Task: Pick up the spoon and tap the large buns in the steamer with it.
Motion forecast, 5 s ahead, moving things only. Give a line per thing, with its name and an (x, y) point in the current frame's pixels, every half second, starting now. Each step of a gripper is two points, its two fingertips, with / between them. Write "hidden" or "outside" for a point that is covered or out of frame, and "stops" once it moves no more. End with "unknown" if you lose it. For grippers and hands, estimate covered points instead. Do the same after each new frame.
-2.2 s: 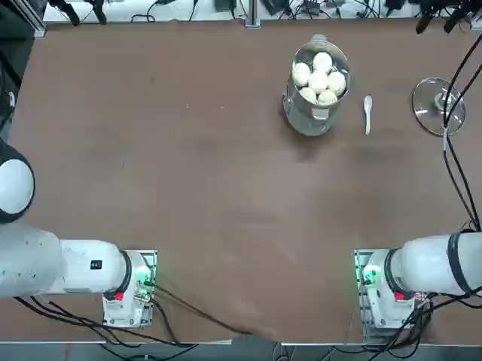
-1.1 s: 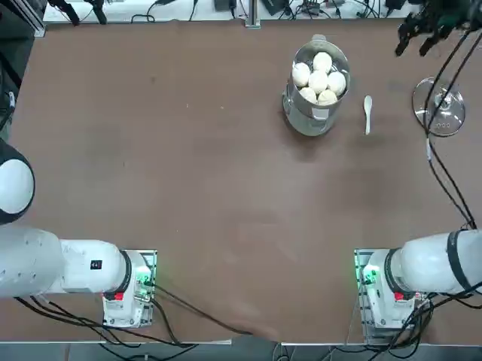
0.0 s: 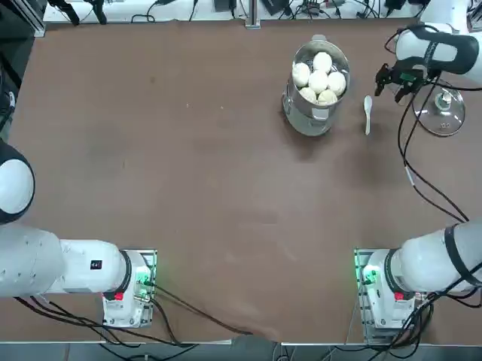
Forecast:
right gripper: (377, 96)/(397, 102) (369, 103)/(388, 109) (364, 110)/(381, 115) (363, 115)/(378, 120) (363, 118)/(377, 122) (363, 120)/(376, 124) (363, 121)/(374, 124) stops

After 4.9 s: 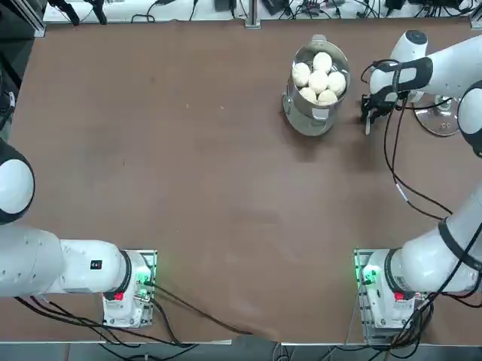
white plastic spoon: (368, 114) (368, 114) (368, 114) (373, 102) (377, 85) (365, 67) (338, 72) (329, 79) (323, 82) stops
right gripper: (362, 122)/(371, 125) (363, 121)/(371, 124) (364, 120)/(371, 124) (369, 108)/(376, 111) (372, 90)/(380, 92) (360, 72)/(369, 73) (334, 78)/(343, 80) (325, 84)/(333, 86) (319, 87)/(327, 89) (316, 90)/(324, 92) (315, 86)/(323, 88)

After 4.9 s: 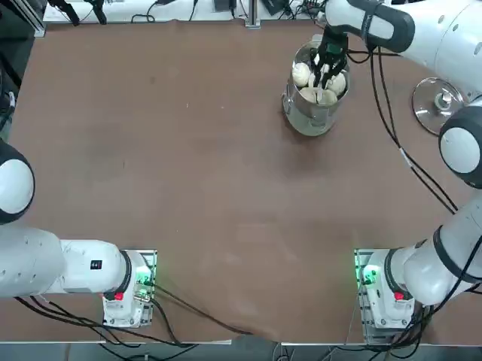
white plastic spoon: (319, 83) (320, 77) (319, 83) (319, 82) (323, 77) (322, 78) (319, 83) (326, 78) (351, 62) (372, 65) (378, 76)
right gripper: (315, 87)/(323, 89) (316, 81)/(324, 83) (314, 87)/(323, 89) (315, 87)/(323, 90) (318, 81)/(326, 83) (318, 82)/(326, 85) (315, 86)/(323, 89) (322, 82)/(330, 84) (348, 67)/(356, 69) (368, 71)/(376, 72) (373, 82)/(382, 84)

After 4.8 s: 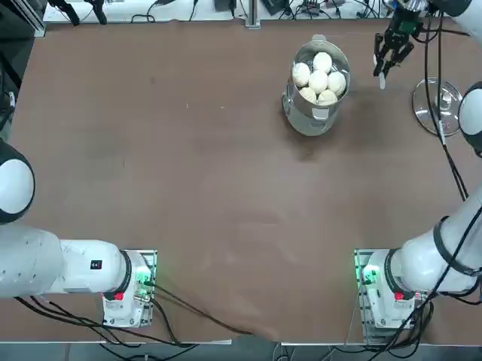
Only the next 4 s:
white plastic spoon: (380, 70) (376, 83) (372, 96) (368, 107) (366, 111) stops
right gripper: (375, 76)/(384, 77) (371, 89)/(380, 91) (368, 102)/(376, 104) (365, 113)/(372, 115) (362, 117)/(370, 119) (360, 117)/(370, 120) (358, 106)/(375, 109) (370, 63)/(390, 66) (389, 37)/(413, 38)

